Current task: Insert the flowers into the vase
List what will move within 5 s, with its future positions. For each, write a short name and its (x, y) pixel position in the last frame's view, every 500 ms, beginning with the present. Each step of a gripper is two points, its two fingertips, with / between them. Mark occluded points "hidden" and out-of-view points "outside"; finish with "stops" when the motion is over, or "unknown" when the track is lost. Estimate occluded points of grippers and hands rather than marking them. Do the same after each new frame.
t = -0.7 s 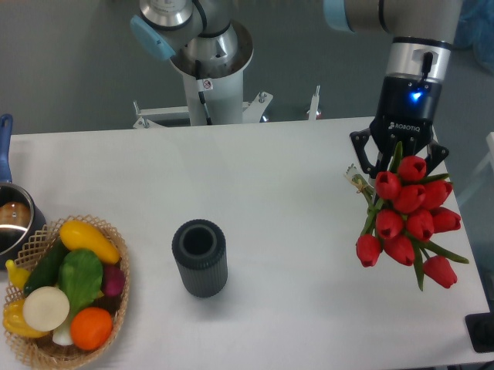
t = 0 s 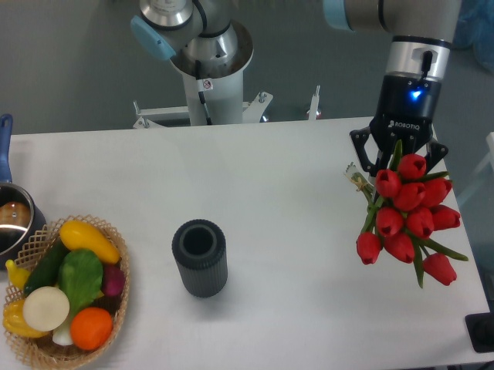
red tulip bouquet: (404, 214) (380, 224) (337, 232) (263, 230) (212, 209) (192, 184) (187, 182) (183, 181) (185, 191) (194, 210) (200, 219)
gripper: (393, 204)/(376, 201) (389, 210)/(371, 207) (333, 229)/(315, 224) (269, 237)/(253, 227) (227, 226)/(213, 214) (197, 205)/(185, 191) (189, 201)/(178, 188) (188, 207)/(178, 195) (187, 214)/(177, 202) (196, 231)/(187, 220) (207, 236)/(197, 225)

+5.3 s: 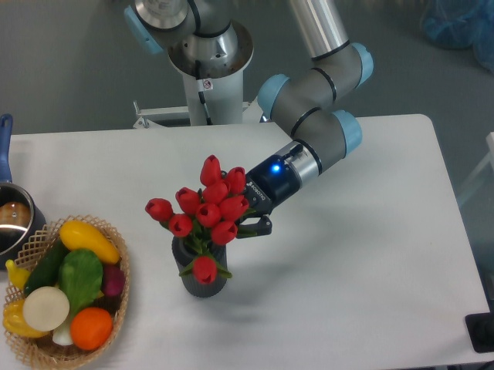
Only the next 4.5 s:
red tulip bouquet: (204, 224) (201, 230) (199, 235) (193, 234) stops
gripper: (207, 240)/(197, 228) (210, 246)/(195, 228) (214, 250)/(194, 226) (222, 255)/(192, 220) (229, 251)/(198, 215) (254, 230)/(217, 197) (343, 182)/(295, 165) (460, 121)/(402, 121) (480, 72)/(425, 78) (485, 25)/(436, 25)

